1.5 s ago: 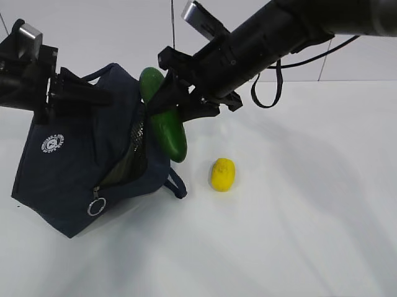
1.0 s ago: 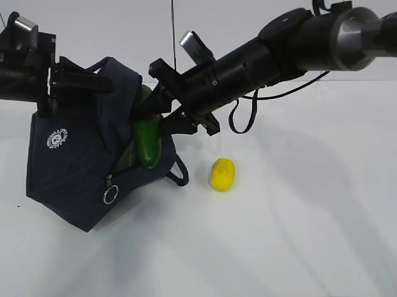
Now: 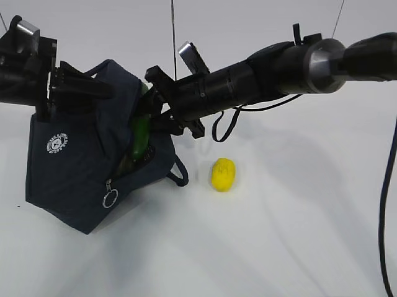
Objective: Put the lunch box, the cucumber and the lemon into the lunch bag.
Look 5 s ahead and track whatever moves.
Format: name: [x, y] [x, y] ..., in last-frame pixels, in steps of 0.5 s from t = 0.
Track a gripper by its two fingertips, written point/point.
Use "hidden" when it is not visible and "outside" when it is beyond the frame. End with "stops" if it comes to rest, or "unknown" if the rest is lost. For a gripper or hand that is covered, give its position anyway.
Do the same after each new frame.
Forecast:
navy lunch bag: [95, 150] [95, 150] [95, 150] [89, 151] [85, 152] [84, 152] [84, 153] [84, 153] [84, 153] [84, 153] [84, 150]
yellow lemon: [223, 174] [223, 174] [223, 174] [223, 174] [223, 174] [223, 174] [222, 174] [222, 174] [222, 175] [218, 161] [184, 134]
robot's left gripper: [112, 96]/[112, 95] [112, 96]/[112, 95] [112, 96]/[112, 95] [101, 103]/[101, 103] [88, 102]/[89, 102] [88, 107]/[88, 107] [87, 110]/[87, 109] [87, 111]/[87, 111] [87, 111]/[87, 111] [87, 112]/[87, 111] [88, 105]/[88, 104]
robot's right gripper: [127, 114]/[139, 126] [123, 121]/[136, 136] [119, 120]/[135, 138] [142, 120]/[157, 136] [189, 126]/[209, 136] [208, 140]/[236, 146] [203, 159]/[230, 166] [207, 167]/[234, 174] [204, 171]/[229, 176] [211, 168]/[228, 170] [167, 113]/[184, 118]

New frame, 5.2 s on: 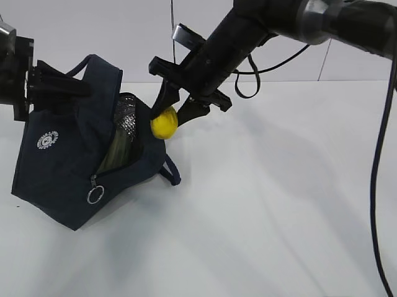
navy lunch bag: [84, 147] [84, 147] [84, 147] [84, 147] [84, 147] [84, 147] [84, 147] [109, 140] [143, 131] [165, 132] [185, 135]
yellow lemon: [164, 123] [142, 135] [120, 147] [121, 147] [123, 147] [124, 147] [127, 147] hidden hidden hidden hidden
robot's left gripper: [89, 94]/[89, 93] [89, 93]/[89, 93] [89, 93]/[89, 93] [89, 94]/[89, 94] [89, 94]/[89, 94] [89, 95]/[89, 95] [89, 96]/[89, 95] [88, 104]/[88, 103] [100, 106]/[100, 106] [103, 105]/[103, 104] [149, 106]/[149, 106]
robot's right gripper: [153, 115]/[170, 122] [117, 129]/[132, 140] [108, 124]/[132, 140] [150, 96]/[176, 102] [153, 112]/[177, 117] [143, 131]/[166, 138] [152, 139]/[154, 139] [170, 114]/[170, 114] [179, 69]/[179, 70] [194, 82]/[194, 82] [227, 78]/[227, 78]

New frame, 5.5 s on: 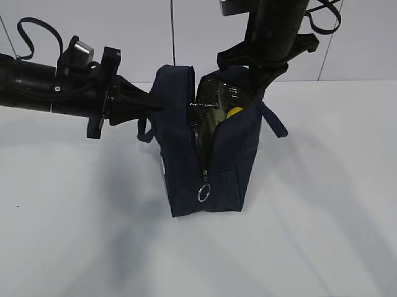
navy lunch bag: [205, 139] [202, 131] [199, 137] [197, 138] stops
yellow lemon: [236, 119] [231, 119] [229, 117] [225, 115] hidden hidden hidden hidden hidden hidden hidden
robot's left gripper: [162, 108]/[163, 108] [168, 98]/[168, 97] [165, 110]/[175, 93] [147, 94]/[155, 70] [112, 85]/[119, 71] [25, 104]/[37, 100] outside/[5, 78] outside/[1, 59] outside/[6, 48] [2, 48]/[13, 40] [5, 45]/[17, 36]
robot's right gripper: [258, 88]/[258, 88] [252, 93]/[252, 93] [237, 97]/[251, 95] [222, 83]/[247, 82] [191, 62]/[217, 66] outside/[221, 7] outside [275, 26]/[307, 20] [314, 125]/[344, 108] [284, 158]/[310, 143] [246, 182]/[268, 163]

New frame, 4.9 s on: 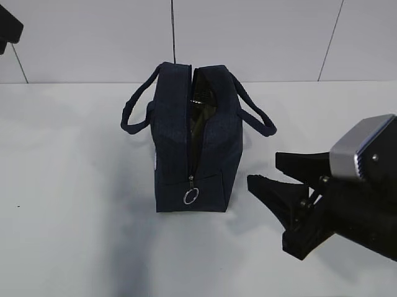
robot's left gripper: [6, 45]/[17, 36] [8, 43]/[19, 33] [8, 42]/[19, 33] [8, 42]/[20, 33] [13, 37]/[24, 26] stops
robot's right gripper: [251, 182]/[274, 163] [222, 205]/[242, 188] [202, 221]/[220, 202] [188, 212]/[206, 194] [183, 211]/[201, 195] [178, 204]/[196, 189] [182, 203]/[201, 190] [177, 203]/[195, 189] [178, 202]/[195, 187] [185, 193]/[201, 183] [189, 191]/[200, 185]

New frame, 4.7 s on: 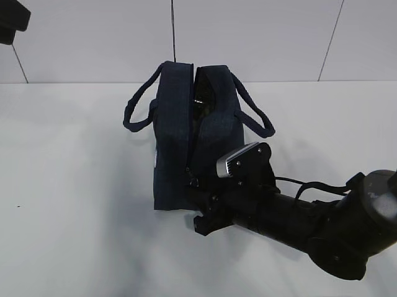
robot's right gripper: [188, 192]/[200, 185] [189, 191]/[200, 185] [189, 191]/[200, 185] [193, 192]/[201, 187] [197, 188]/[201, 186] [203, 184]/[203, 184] [200, 180]/[200, 180] [202, 173]/[202, 173] [200, 200]/[204, 197] [188, 204]/[203, 189] [183, 201]/[197, 186]

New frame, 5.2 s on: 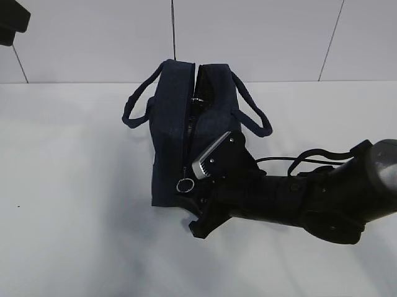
robot's left gripper: [14, 36]/[25, 25] [14, 36]/[25, 25] [14, 36]/[25, 25] [14, 36]/[25, 25] [14, 36]/[25, 25] [15, 34]/[26, 22] [18, 31]/[29, 18] [18, 31]/[29, 18] [15, 35]/[26, 23] [8, 43]/[20, 33] [6, 85]/[19, 78]
robot's right gripper: [179, 199]/[193, 183] [167, 199]/[180, 183] [164, 189]/[176, 180] [160, 194]/[171, 185] [163, 189]/[173, 183] [165, 188]/[172, 184] [167, 188]/[169, 187] [166, 198]/[166, 198] [177, 199]/[177, 199] [179, 185]/[179, 185] [189, 168]/[189, 168]

